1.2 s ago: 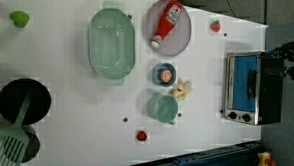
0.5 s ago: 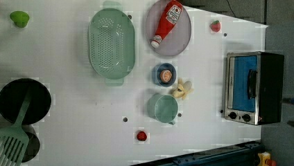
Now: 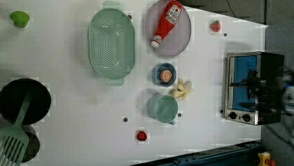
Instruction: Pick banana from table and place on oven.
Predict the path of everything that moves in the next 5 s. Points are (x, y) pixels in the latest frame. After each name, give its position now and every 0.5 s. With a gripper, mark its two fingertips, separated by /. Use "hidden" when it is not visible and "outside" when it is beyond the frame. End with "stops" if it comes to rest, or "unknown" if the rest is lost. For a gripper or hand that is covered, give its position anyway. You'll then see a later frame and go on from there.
peeled toy banana: (182, 89) (182, 89) (182, 89) (183, 89) (186, 88) (206, 82) (250, 75) hidden (288, 93) (279, 94) (275, 94)
robot gripper: (229, 85)/(239, 105) (208, 82)/(218, 100) (188, 81)/(197, 95) (179, 86)/(186, 99) (182, 85)/(187, 92) (201, 79)/(207, 86) (244, 71)/(250, 79) outside (283, 90)/(289, 98) (282, 84)/(292, 99) (275, 76)/(287, 92)

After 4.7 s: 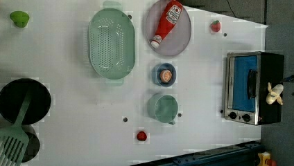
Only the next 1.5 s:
robot gripper: (281, 81)/(293, 99) (271, 71)/(283, 87) (285, 69)/(293, 89) (279, 82)/(288, 106)

